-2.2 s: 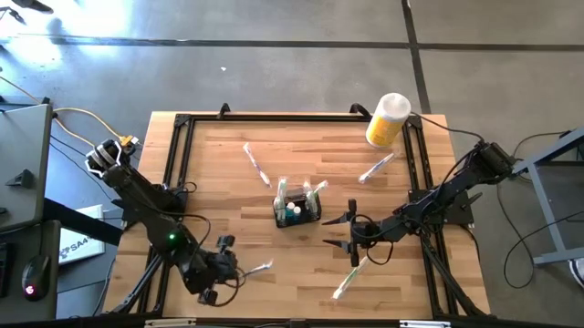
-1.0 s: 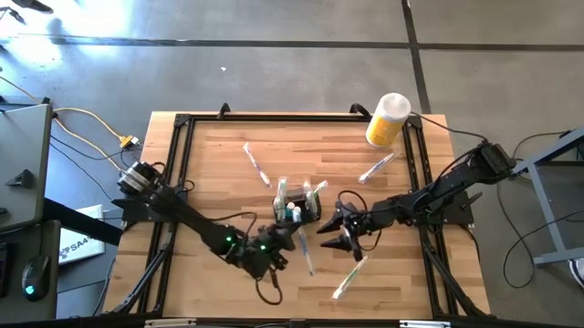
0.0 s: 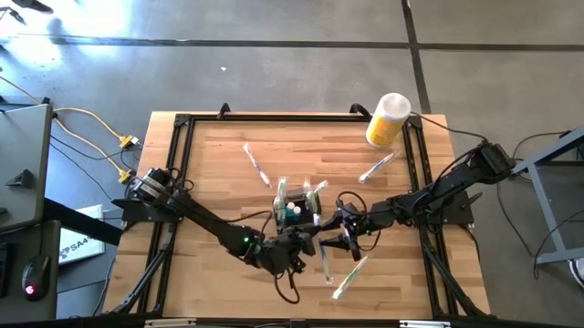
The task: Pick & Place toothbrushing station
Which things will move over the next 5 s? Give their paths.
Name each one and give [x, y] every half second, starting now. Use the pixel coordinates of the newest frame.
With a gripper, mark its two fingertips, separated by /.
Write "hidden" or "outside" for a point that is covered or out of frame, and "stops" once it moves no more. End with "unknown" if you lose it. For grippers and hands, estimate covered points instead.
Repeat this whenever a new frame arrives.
wrapped blue toothbrush: [323, 249] [321, 249] [319, 249] [318, 245] [318, 238] [324, 225] [322, 214] [318, 203] stops
robot's left gripper: [320, 227]/[320, 227] [320, 227]/[320, 227] [320, 228]/[320, 228] [321, 229]/[318, 228] [313, 230]/[310, 232] [286, 216]/[286, 225] [277, 221]/[276, 232] [279, 228]/[277, 240] stops
robot's right gripper: [320, 243]/[317, 232] [319, 239]/[318, 235] [318, 236]/[318, 236] [318, 235]/[318, 235] [318, 234]/[318, 234] [326, 226]/[326, 226] [328, 201]/[328, 200] [321, 196]/[321, 196] [316, 199]/[316, 198] [316, 200]/[316, 200] [316, 205]/[316, 205]

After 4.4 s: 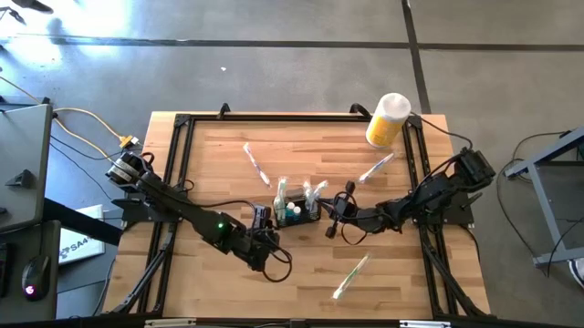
robot's right gripper: [316, 200]/[316, 200] [316, 203]/[316, 203] [318, 203]/[318, 203] [318, 204]/[319, 202] [318, 206]/[319, 203] [320, 206]/[321, 203] [344, 195]/[347, 193] [345, 200]/[348, 198] [361, 181]/[363, 179] [343, 191]/[345, 187] [361, 177]/[362, 174]

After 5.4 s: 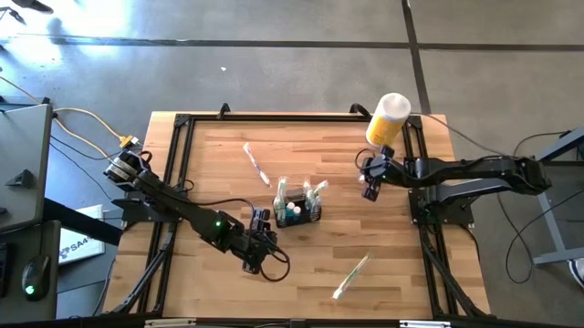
wrapped blue toothbrush: [377, 168] [377, 168] [377, 168] [377, 168] [377, 168] [377, 168] [377, 168] [378, 169] [380, 172] [383, 179] hidden
robot's right gripper: [360, 171]/[361, 168] [356, 176]/[357, 173] [346, 170]/[346, 167] [345, 174]/[345, 171] [347, 176]/[349, 163] [345, 180]/[348, 166] [362, 178]/[367, 165] [367, 183]/[370, 170] [369, 184]/[371, 175] [367, 183]/[367, 183] [349, 206]/[349, 206]

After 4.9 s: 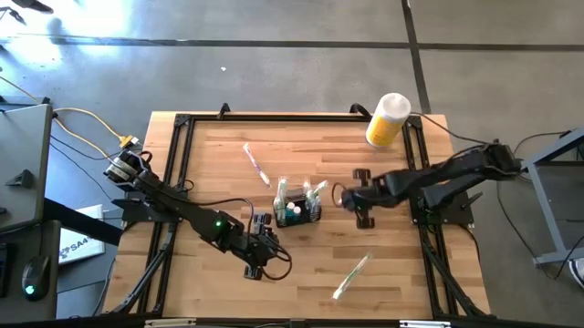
wrapped blue toothbrush: hidden [339, 226] [326, 211] [317, 205] [311, 201] stops
robot's left gripper: [279, 242]/[277, 254] [279, 242]/[277, 255] [279, 242]/[277, 254] [282, 243]/[280, 255] [282, 243]/[280, 255] [282, 243]/[280, 255] [280, 243]/[279, 255] [276, 239]/[277, 251] [249, 196]/[254, 207] [240, 158]/[242, 169] [251, 149]/[251, 159]
robot's right gripper: [351, 199]/[351, 199] [332, 231]/[332, 231] [324, 214]/[324, 213] [317, 205]/[317, 205] [310, 202]/[310, 202] [310, 203]/[310, 203] [314, 210]/[316, 201] [326, 222]/[326, 208] [340, 234]/[338, 219] stops

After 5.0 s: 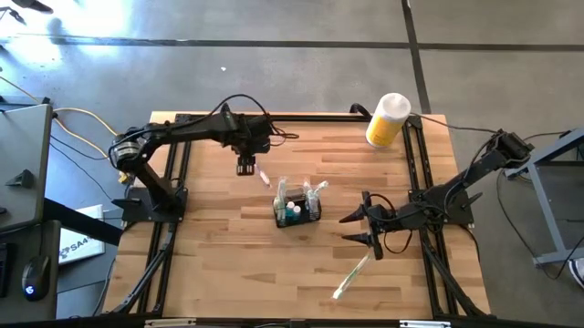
wrapped purple toothbrush: [257, 165] [257, 165] [257, 165] [258, 166] [252, 161] hidden [277, 230] [304, 247] [318, 256] [321, 254] [326, 248]
robot's left gripper: [251, 149]/[251, 159] [257, 154]/[256, 163] [254, 158]/[254, 166] [248, 165]/[248, 171] [241, 170]/[241, 170] [226, 162]/[226, 162] [263, 200]/[263, 200] [306, 242]/[306, 242] [320, 247]/[320, 247] [322, 247]/[322, 247] [328, 240]/[328, 240]
robot's right gripper: [341, 237]/[339, 223] [341, 236]/[339, 223] [341, 236]/[339, 223] [339, 238]/[337, 224] [338, 238]/[337, 225] [338, 238]/[336, 224] [337, 235]/[335, 222] [333, 227]/[331, 215] [329, 240]/[326, 227] [330, 244]/[325, 225] [329, 241]/[323, 223]

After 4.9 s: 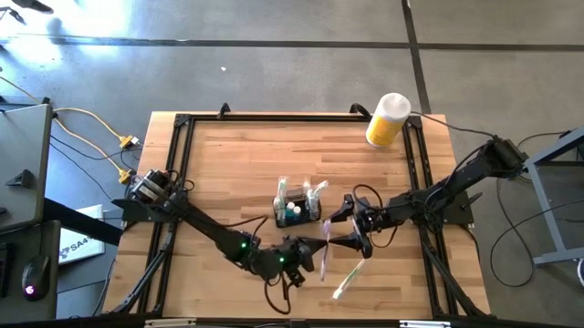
wrapped purple toothbrush: [325, 250] [329, 243] [328, 237] [329, 225] [330, 212] [327, 205] [320, 204] [312, 203] stops
robot's left gripper: [327, 241]/[327, 241] [331, 235]/[331, 235] [330, 235]/[330, 235] [328, 239]/[325, 239] [301, 227]/[300, 234] [285, 239]/[281, 250] [287, 244]/[283, 255] [286, 249]/[282, 260] [284, 252]/[279, 263] [284, 252]/[280, 263] [285, 258]/[279, 270]
robot's right gripper: [329, 241]/[323, 223] [327, 238]/[323, 223] [325, 231]/[325, 231] [325, 232]/[325, 231] [329, 210]/[329, 209] [326, 198]/[326, 198] [317, 199]/[317, 199] [311, 202]/[311, 202] [312, 206]/[313, 202] [323, 217]/[324, 203] [349, 265]/[343, 252]

